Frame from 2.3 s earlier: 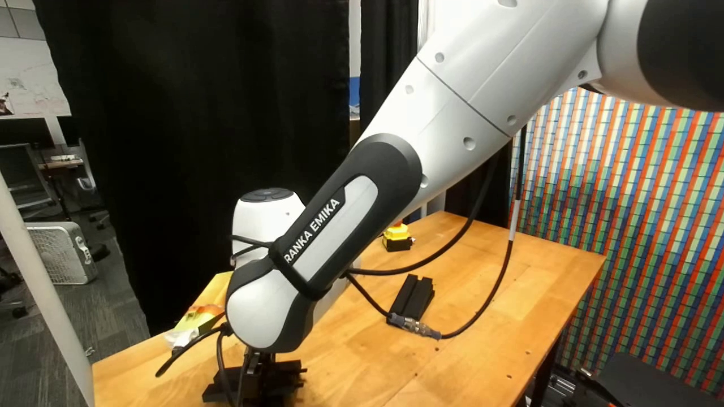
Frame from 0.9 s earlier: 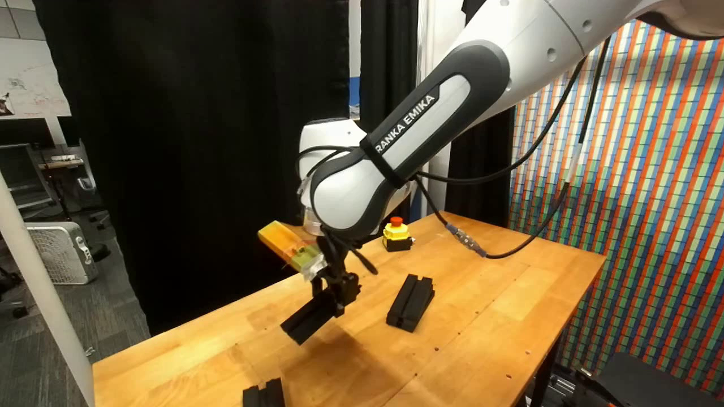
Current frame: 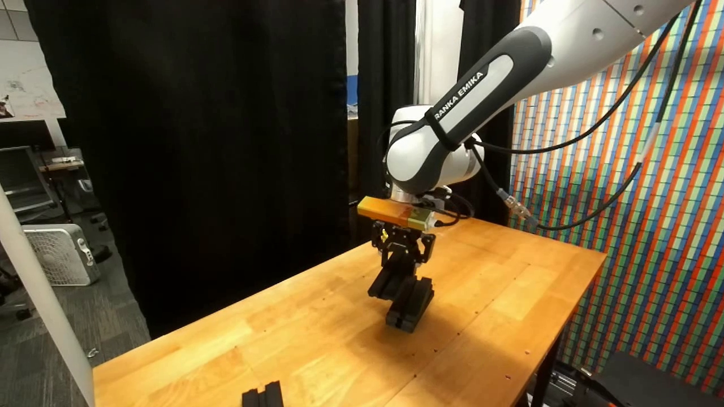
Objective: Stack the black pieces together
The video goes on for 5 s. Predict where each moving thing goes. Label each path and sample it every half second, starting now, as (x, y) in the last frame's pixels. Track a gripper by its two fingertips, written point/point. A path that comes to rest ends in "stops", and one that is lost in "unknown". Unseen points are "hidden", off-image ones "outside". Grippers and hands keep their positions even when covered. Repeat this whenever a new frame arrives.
black grooved piece: (391, 276) (402, 282) (409, 287) (411, 289) stops
gripper: (413, 274)/(387, 266) (425, 277)/(398, 270) (427, 284)/(400, 278) (428, 287)/(401, 281) (427, 286)/(401, 279) (427, 289)/(401, 282) (427, 291)/(401, 283) (430, 291)/(399, 282) (431, 289)/(397, 278) (426, 284)/(388, 274) (396, 314)/(349, 314)

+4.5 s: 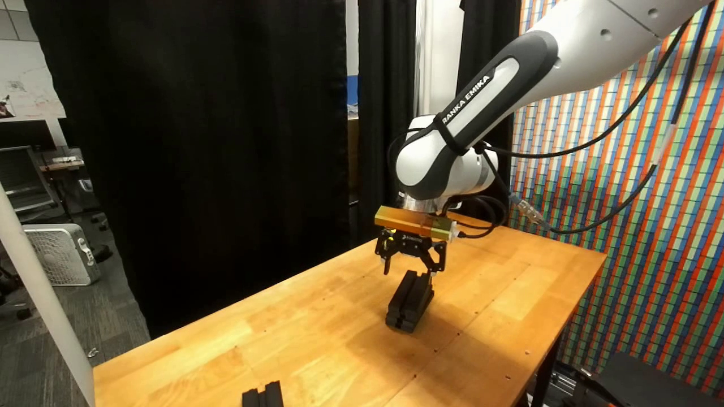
black grooved piece: (264, 404) (264, 404) (264, 404) (264, 404) hidden hidden hidden hidden hidden (311, 326) (331, 310)
gripper: (427, 283)/(389, 274) (398, 311)/(352, 311) (359, 350)/(306, 367) (312, 385)/outside outside (287, 406)/outside (292, 404)/outside outside (293, 396)/outside (314, 339)/(280, 348) (350, 296)/(319, 298)

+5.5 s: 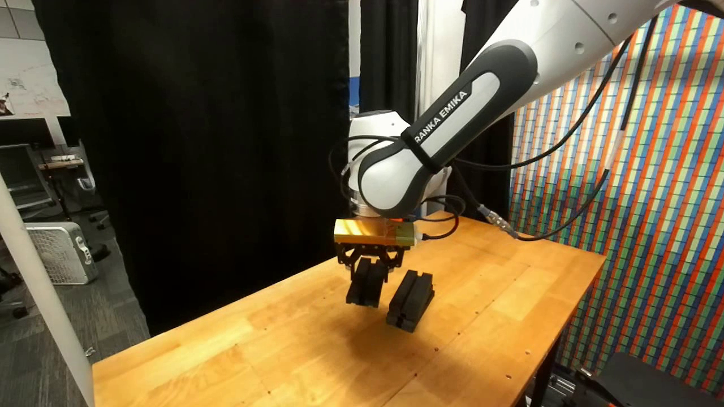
black grooved piece: (366, 283) (393, 278) (406, 283) (407, 288) stops
gripper: (384, 279)/(354, 278) (411, 275)/(383, 272) (424, 279)/(397, 276) (426, 287)/(398, 284) stops

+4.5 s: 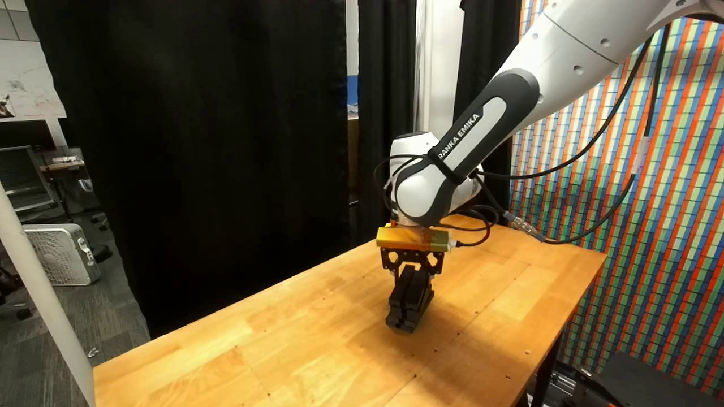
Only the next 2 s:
gripper: (427, 285)/(400, 283) (429, 285)/(398, 282) (435, 279)/(398, 278) (459, 255)/(416, 264) (511, 223)/(469, 245)

